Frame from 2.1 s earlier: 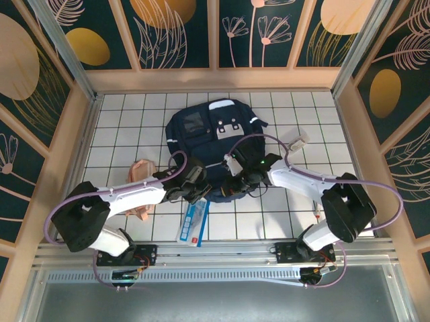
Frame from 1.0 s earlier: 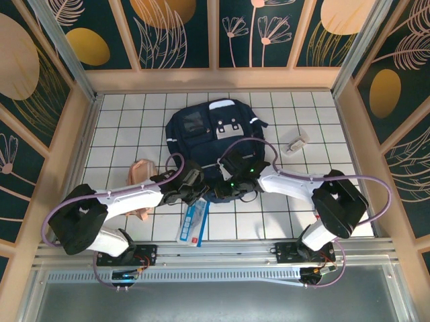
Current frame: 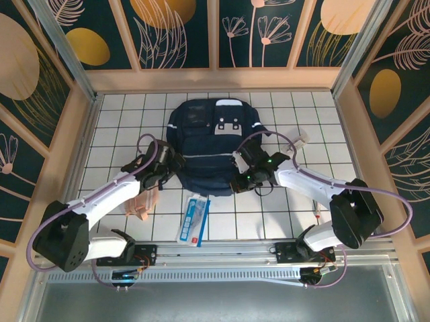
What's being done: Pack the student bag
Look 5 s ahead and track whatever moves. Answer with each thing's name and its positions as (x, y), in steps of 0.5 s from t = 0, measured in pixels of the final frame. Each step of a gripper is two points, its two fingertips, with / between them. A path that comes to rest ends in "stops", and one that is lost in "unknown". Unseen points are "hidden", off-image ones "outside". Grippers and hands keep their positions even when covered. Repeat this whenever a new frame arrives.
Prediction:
navy blue backpack: (215, 145) (215, 147) (214, 148) (212, 145) (213, 142) (211, 143) (211, 143) (211, 144) (211, 144) (210, 143) (207, 141)
robot's left gripper: (173, 168)/(181, 161) (191, 186)/(201, 177) (197, 181)/(197, 180) (183, 178)/(183, 178) (187, 173)/(187, 173) (190, 176)/(190, 176) (195, 164)/(205, 162) (217, 168)/(232, 170) (205, 161)/(221, 167) (220, 159)/(234, 165) (217, 158)/(217, 158)
robot's right gripper: (234, 188)/(234, 188) (223, 194)/(223, 194) (228, 190)/(228, 190) (245, 181)/(245, 181) (253, 164)/(253, 164) (254, 162)/(257, 162) (267, 155)/(275, 158) (264, 151)/(272, 155) (255, 159)/(263, 162) (261, 155)/(268, 158) (261, 133)/(270, 136)

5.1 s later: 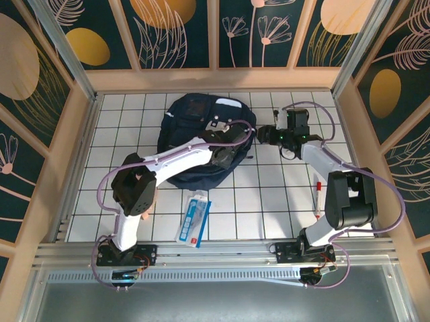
navy blue backpack: (206, 140) (206, 140) (206, 141) (207, 142) (208, 143) (209, 143) (210, 143) (212, 144) (213, 144) stops
robot's left gripper: (217, 156)/(217, 156) (214, 144)/(214, 144) (215, 144)/(215, 144) (218, 145)/(218, 145) (218, 145)/(218, 145) (218, 145)/(218, 145) (223, 146)/(223, 146) (223, 147)/(223, 147) (221, 142)/(221, 142) stops
robot's right gripper: (259, 133)/(268, 134) (246, 147)/(248, 139) (246, 146)/(247, 138) (244, 146)/(244, 139) (244, 145)/(244, 143) (246, 146)/(246, 146) (233, 162)/(233, 162) (231, 165)/(231, 165) (239, 164)/(243, 154) (258, 143)/(277, 144) (248, 167)/(259, 163)

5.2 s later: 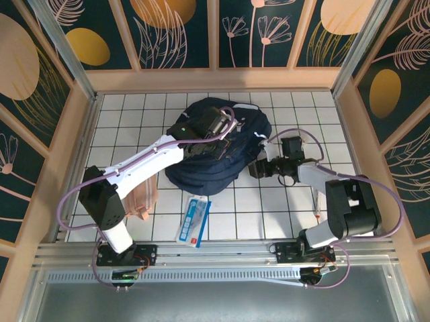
navy blue backpack: (216, 145) (218, 144) (219, 144) (220, 145) (221, 146) (222, 146) (222, 146) (224, 147) (226, 147) stops
robot's left gripper: (221, 142)/(221, 142) (223, 141)/(223, 141) (224, 142)/(224, 142) (225, 142)/(225, 143) (226, 143)/(226, 143) (228, 144)/(228, 144) (229, 144)/(229, 144) (233, 144)/(233, 144) (233, 146)/(233, 146) (239, 141)/(239, 141) (240, 142)/(240, 142)
robot's right gripper: (248, 169)/(257, 165) (248, 166)/(249, 165) (258, 159)/(258, 159) (261, 150)/(268, 148) (251, 148)/(259, 144) (235, 168)/(240, 160) (235, 166)/(235, 166) (231, 172)/(231, 172) (219, 180)/(222, 177) (241, 161)/(249, 162) (237, 153)/(241, 157)

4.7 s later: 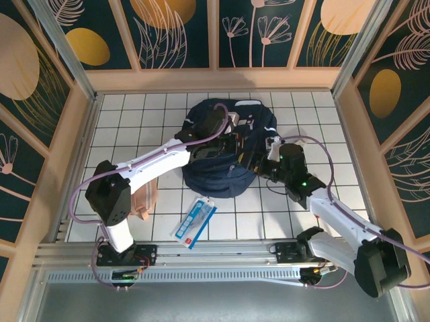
robot's left gripper: (240, 142)/(240, 142) (236, 140)/(242, 140) (217, 173)/(225, 172) (223, 169)/(231, 168) (228, 166)/(234, 166) (227, 164)/(227, 164) (209, 165)/(209, 165) (231, 167)/(231, 167) (203, 162)/(203, 162) (220, 160)/(220, 160) (207, 165)/(217, 168)
robot's right gripper: (240, 158)/(247, 162) (237, 153)/(238, 153) (236, 150)/(236, 151) (235, 148)/(236, 148) (235, 148)/(236, 149) (236, 149)/(236, 149) (242, 139)/(246, 144) (233, 148)/(235, 151) (246, 141)/(250, 147) (237, 147)/(245, 157) (238, 153)/(239, 154)

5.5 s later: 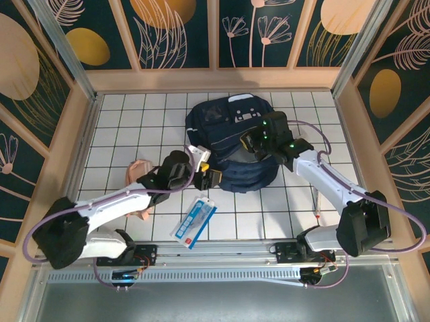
navy blue backpack: (234, 142) (234, 142) (234, 142) (235, 142) (236, 142) (237, 143) (238, 144) (240, 147) stops
robot's left gripper: (208, 166)/(220, 173) (210, 163)/(222, 168) (218, 160)/(226, 164) (223, 162)/(226, 163) (222, 162)/(222, 162) (215, 159)/(215, 160) (227, 161)/(227, 161) (208, 150)/(208, 150) (195, 150)/(196, 150) (196, 148)/(207, 154) (230, 150)/(238, 167)
robot's right gripper: (242, 140)/(243, 141) (242, 140)/(242, 141) (242, 139)/(242, 140) (242, 139)/(243, 140) (243, 139)/(244, 140) (248, 136)/(251, 144) (237, 151)/(241, 161) (244, 147)/(245, 148) (247, 149)/(248, 151) (259, 151)/(266, 163) (263, 150)/(263, 151)

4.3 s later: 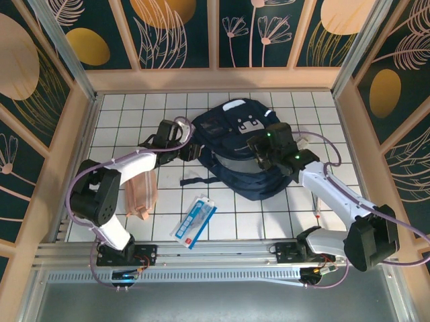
navy blue backpack: (243, 148) (243, 148) (240, 147) (236, 146) (232, 145) stops
blue and clear stationery packet: (194, 223) (194, 223) (194, 223) (194, 223) (194, 223) (194, 223) (194, 223) (193, 220) (211, 186) (228, 158) (230, 153)
robot's left gripper: (189, 147)/(198, 150) (224, 153)/(232, 166) (239, 143)/(249, 164) (238, 141)/(242, 146) (216, 129)/(218, 130) (213, 127)/(214, 128) (213, 127)/(214, 128) (213, 127)/(214, 128) (211, 126)/(213, 127) (214, 127)/(215, 128) (216, 128)/(217, 129)
robot's right gripper: (250, 144)/(255, 155) (263, 153)/(268, 161) (259, 141)/(260, 142) (253, 130)/(255, 135) (236, 183)/(245, 185) (211, 209)/(218, 205) (207, 205)/(215, 200) (208, 205)/(209, 205) (226, 169)/(226, 169) (251, 145)/(251, 145) (257, 136)/(263, 141)

